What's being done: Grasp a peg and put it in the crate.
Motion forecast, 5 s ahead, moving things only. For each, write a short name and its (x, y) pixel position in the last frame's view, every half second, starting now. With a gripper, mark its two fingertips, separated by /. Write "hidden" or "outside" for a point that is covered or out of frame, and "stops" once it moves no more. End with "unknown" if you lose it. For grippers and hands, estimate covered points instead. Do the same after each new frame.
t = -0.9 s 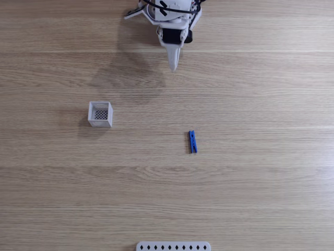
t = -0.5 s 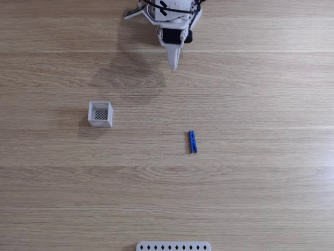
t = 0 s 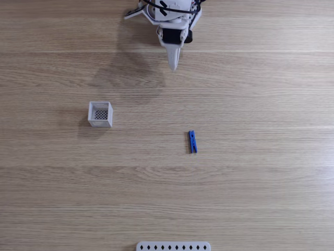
blue clothes peg: (193, 142) (193, 142) (193, 142) (193, 142) (193, 142) (193, 142) hidden (180, 145) (142, 132) (106, 116) (94, 114)
gripper: (175, 68)/(175, 68) (178, 62)/(178, 62) (177, 83)/(177, 83) (180, 121)/(181, 121) (182, 130)/(197, 130) (191, 130)/(205, 128) (193, 138)/(202, 137) (186, 139)/(188, 139) (130, 121)/(132, 122) (104, 105)/(106, 106) (94, 109)/(97, 111)

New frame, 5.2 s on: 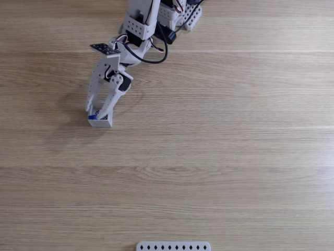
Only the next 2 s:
gripper: (94, 110)/(102, 115) (117, 111)/(117, 111) (175, 82)/(175, 82) (180, 77)/(180, 77) (179, 73)/(179, 73)

